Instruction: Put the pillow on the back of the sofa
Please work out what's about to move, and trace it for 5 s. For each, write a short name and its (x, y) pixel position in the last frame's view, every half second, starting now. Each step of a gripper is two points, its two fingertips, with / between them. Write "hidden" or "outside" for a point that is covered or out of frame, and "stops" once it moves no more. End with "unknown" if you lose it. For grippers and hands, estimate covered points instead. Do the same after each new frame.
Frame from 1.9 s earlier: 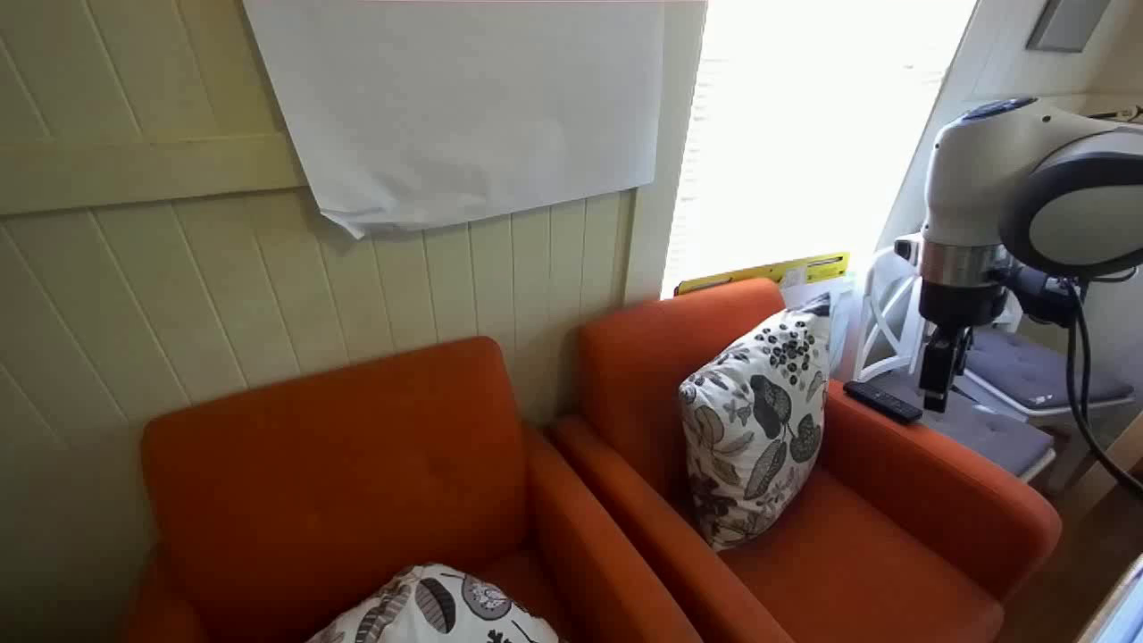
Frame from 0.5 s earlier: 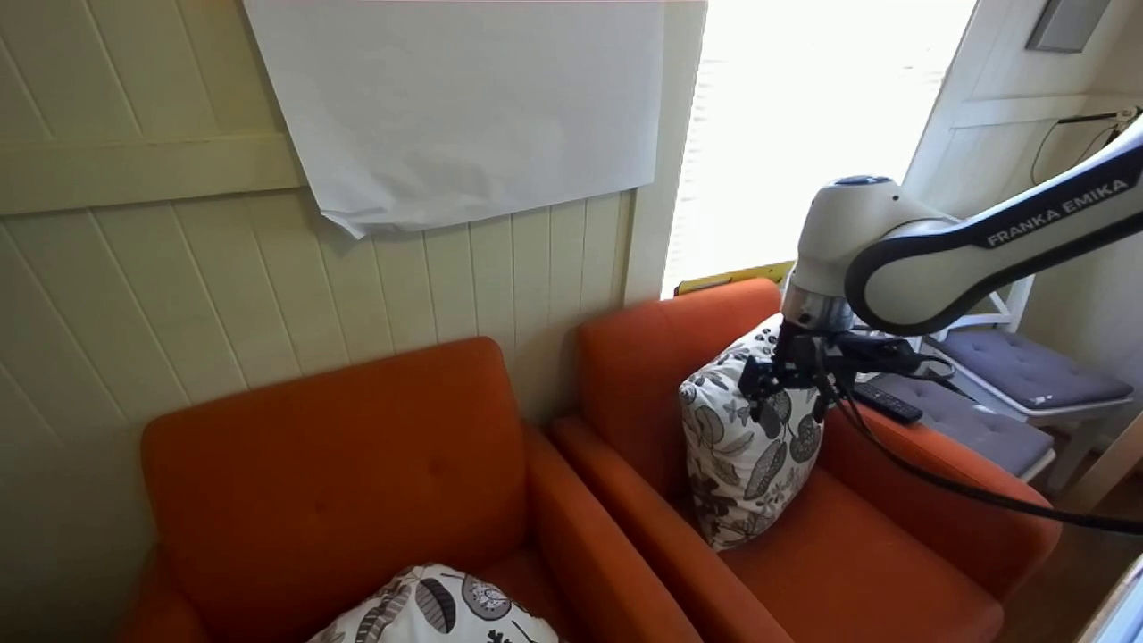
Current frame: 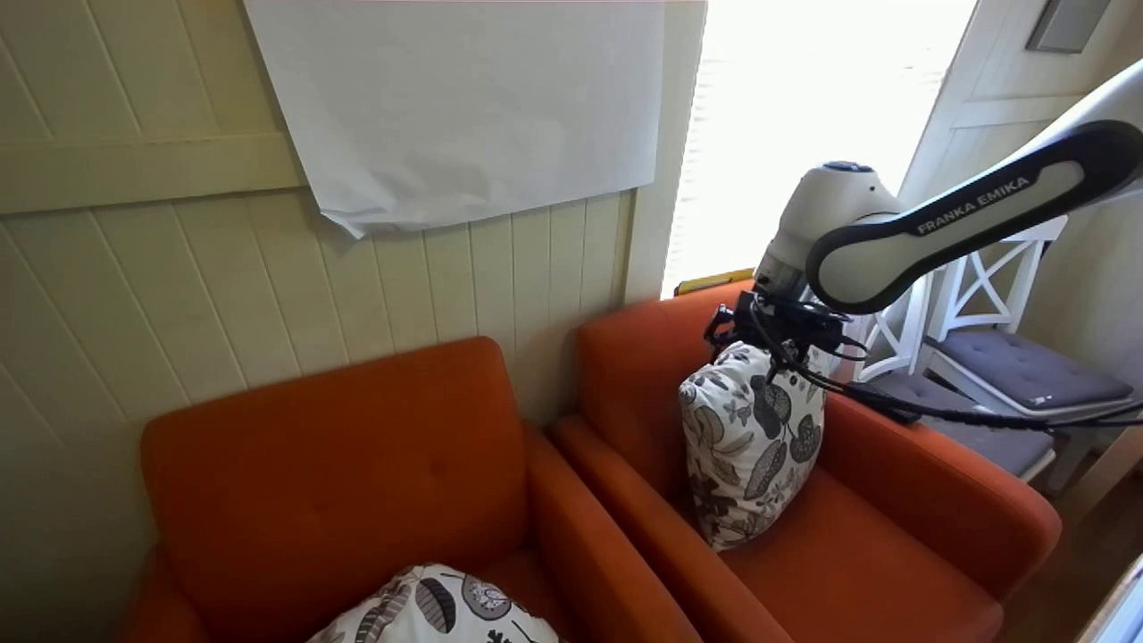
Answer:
floral patterned pillow: (755, 425) (755, 425) (755, 425) (755, 425) (756, 428) (757, 433) (755, 429) (729, 400) (703, 348) (674, 278) (667, 247)
gripper: (765, 380)/(714, 363) (757, 360)/(718, 334) (759, 354)/(721, 326) (761, 359)/(727, 331) (756, 367)/(728, 343) (754, 373)/(743, 365) (745, 368)/(743, 367) (717, 323)/(716, 321) (689, 257)/(688, 254) (681, 181)/(680, 179) (677, 150)/(676, 148)

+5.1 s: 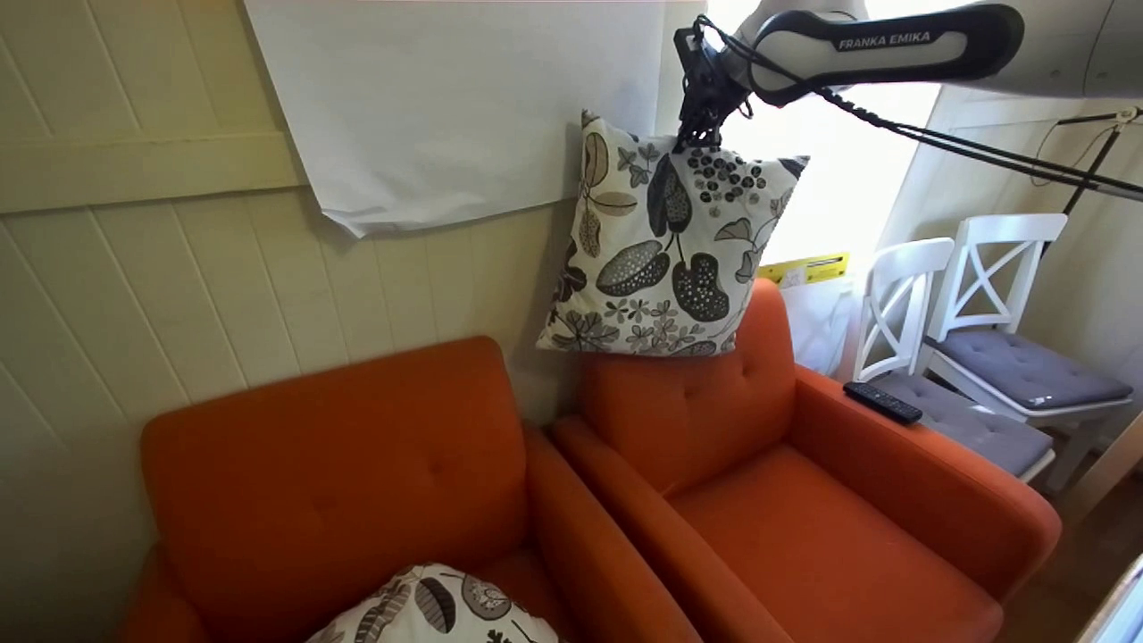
floral patterned pillow: (666, 243) (669, 239) (679, 221) (689, 198) (689, 203) (691, 201) (692, 197) (699, 192) (708, 191) (708, 201) (699, 225)
gripper: (677, 150)/(676, 148) (678, 151)/(677, 148) (680, 127)/(679, 125) (690, 94)/(689, 92) (677, 102)/(675, 100) (677, 102)/(676, 100) (689, 101)/(687, 98) (713, 100)/(711, 97) (731, 100)/(729, 98) (727, 110)/(725, 108) (731, 93)/(719, 79)

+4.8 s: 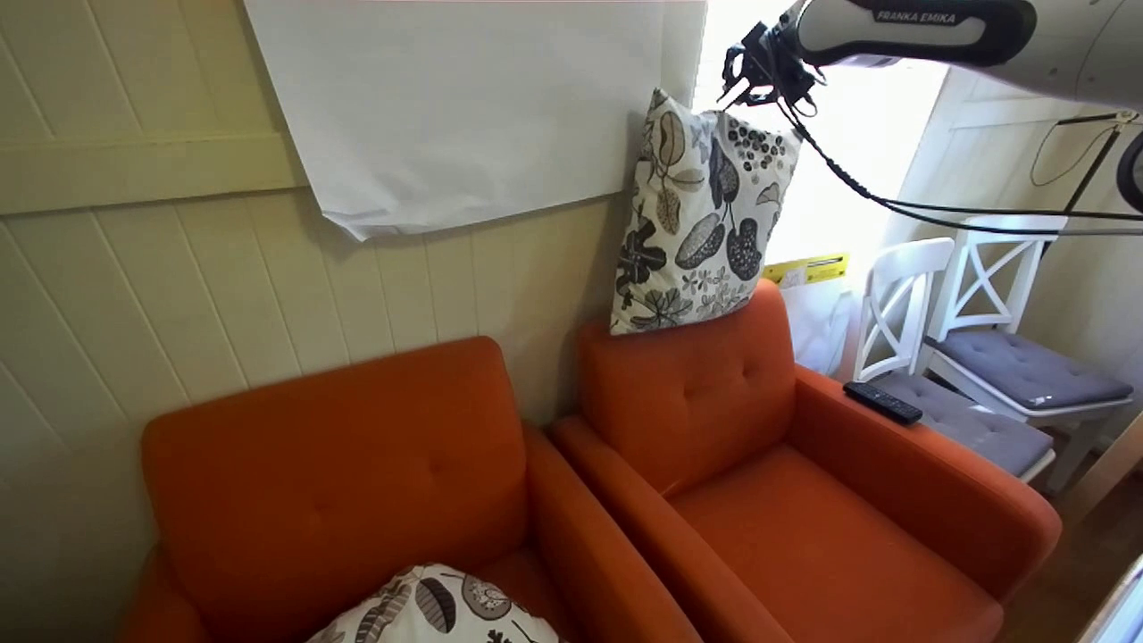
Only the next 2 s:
gripper: (726, 107)/(720, 101) (742, 78)/(722, 50) (765, 64)/(736, 27) (885, 40)/(838, 14) (947, 78)/(891, 59)

